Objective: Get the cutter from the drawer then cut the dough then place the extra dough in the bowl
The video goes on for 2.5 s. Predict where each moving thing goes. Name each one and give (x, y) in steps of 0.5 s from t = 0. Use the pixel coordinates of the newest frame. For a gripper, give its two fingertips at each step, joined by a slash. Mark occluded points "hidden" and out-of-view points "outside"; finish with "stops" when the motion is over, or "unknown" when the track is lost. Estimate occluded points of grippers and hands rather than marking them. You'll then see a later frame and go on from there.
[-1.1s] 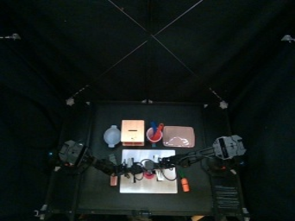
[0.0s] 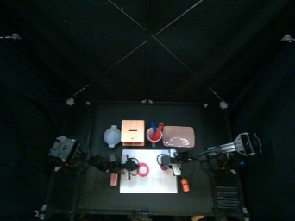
pink dough ring: (142, 169) (142, 169) (142, 169) (138, 161) (132, 150) (127, 141)
left gripper: (134, 173)/(135, 164) (135, 173)/(135, 163) (137, 173)/(138, 164) (133, 163)/(133, 156) (128, 151)/(127, 147) (124, 141)/(123, 139)
right gripper: (164, 168)/(163, 165) (163, 171)/(162, 169) (161, 172)/(160, 171) stops

